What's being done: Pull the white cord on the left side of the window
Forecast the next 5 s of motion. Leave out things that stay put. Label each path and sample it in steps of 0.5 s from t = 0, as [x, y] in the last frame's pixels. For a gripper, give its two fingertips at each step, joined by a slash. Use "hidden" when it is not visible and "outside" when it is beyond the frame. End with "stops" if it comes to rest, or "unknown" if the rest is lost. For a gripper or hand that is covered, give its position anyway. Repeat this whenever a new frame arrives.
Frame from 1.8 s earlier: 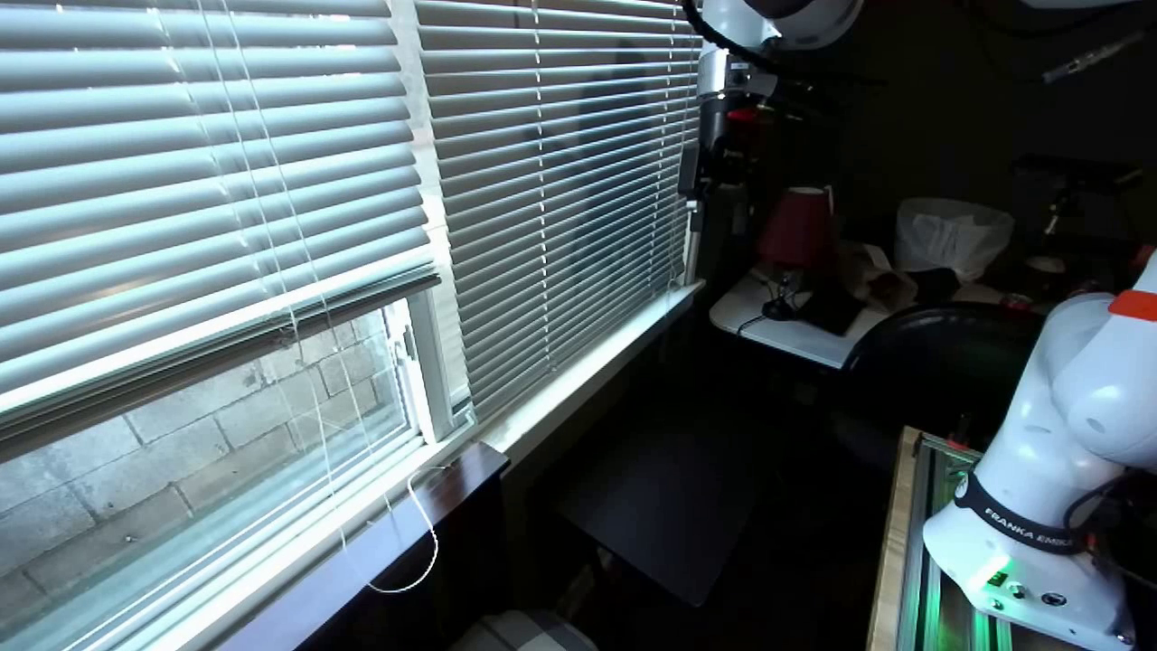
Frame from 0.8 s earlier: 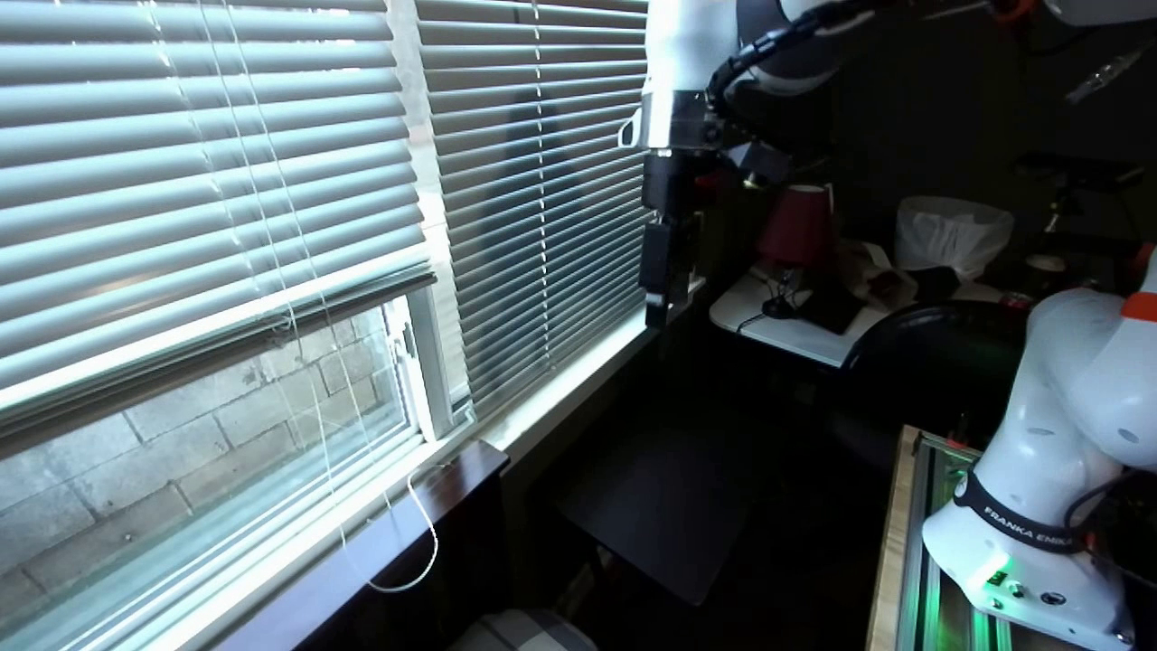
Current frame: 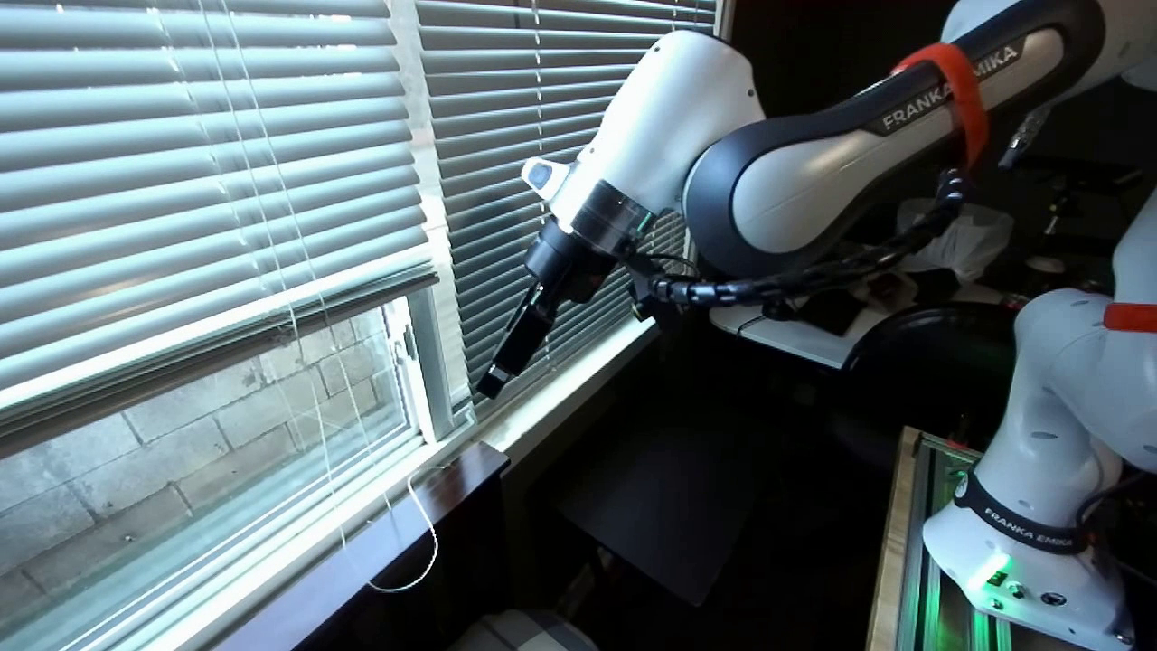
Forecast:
white cord: [324, 369] [324, 369] [324, 369] [324, 369] [324, 369] [323, 369] [320, 368] [318, 366] [306, 366] [239, 385] [166, 415]
gripper: [503, 353]/[487, 392] [457, 381]/[440, 426] [453, 379]/[436, 423] [417, 395]/[394, 440] [382, 399]/[350, 442] [354, 407]/[325, 436] [345, 411]/[309, 444] [326, 419]/[312, 430] [306, 437]/[305, 437] [228, 532]/[227, 533] [105, 576]/[104, 577]

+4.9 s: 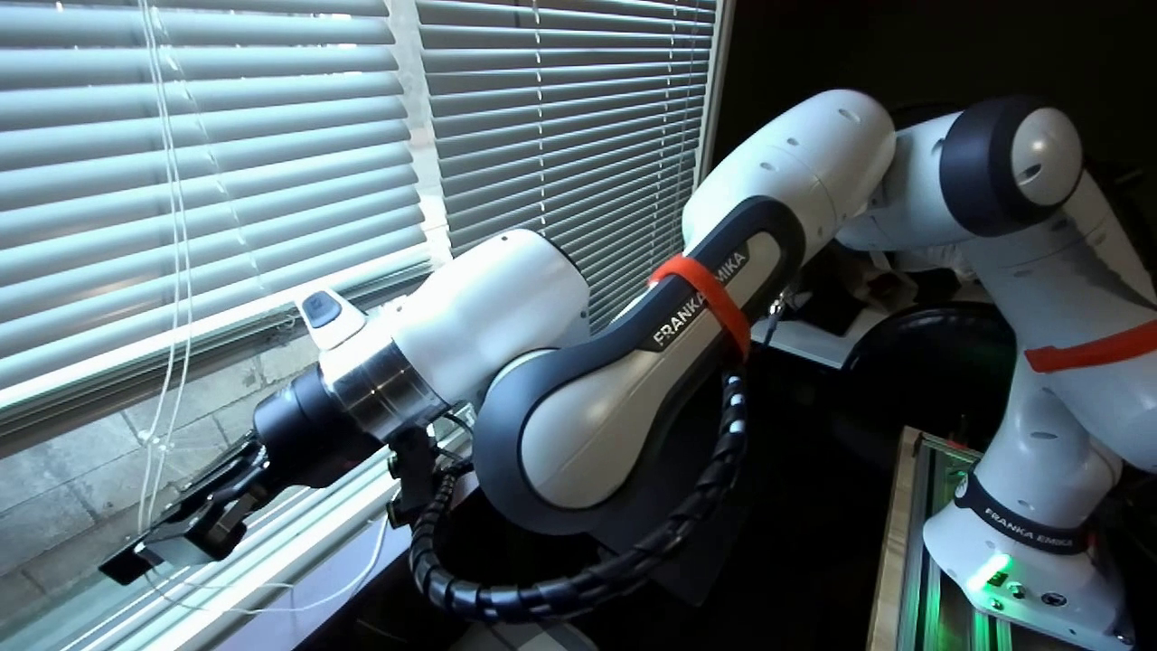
white cord: [179, 409] [84, 458] [27, 488] hidden hidden [61, 386] [180, 323] [262, 288] [302, 284] [310, 265] [326, 264]
white window blind: [210, 183] [210, 177] [210, 174] [211, 196] [217, 257] [221, 298] stops
gripper: [119, 570]/[118, 572] [55, 647]/[55, 649] outside outside outside outside [82, 190]/[81, 191] [240, 206]/[239, 206] [279, 248]/[278, 249] [263, 196]/[262, 197] [279, 151]/[278, 152]

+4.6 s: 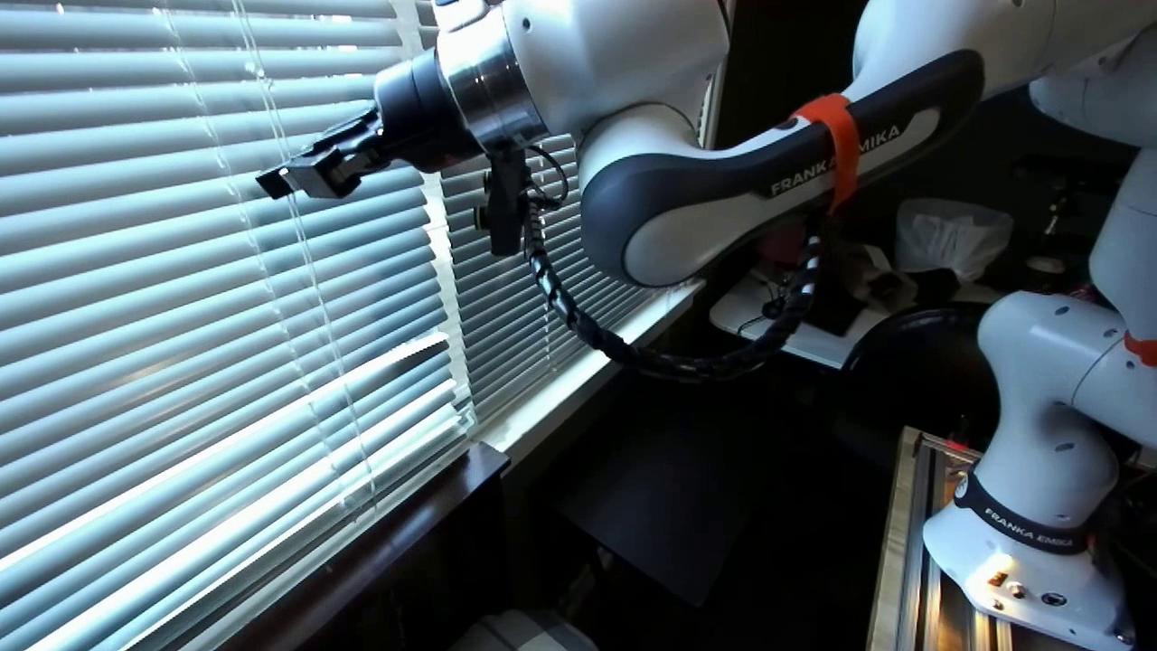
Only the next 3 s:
white cord: [311, 260] [330, 264] [351, 265] [353, 264] [333, 265] [322, 268] [313, 271]
gripper: [267, 184]/[266, 185] [281, 151]/[280, 152] [307, 148]/[306, 149] [344, 142]/[343, 143] [386, 191]/[357, 219] [500, 267]/[465, 308] [576, 276]/[553, 297]

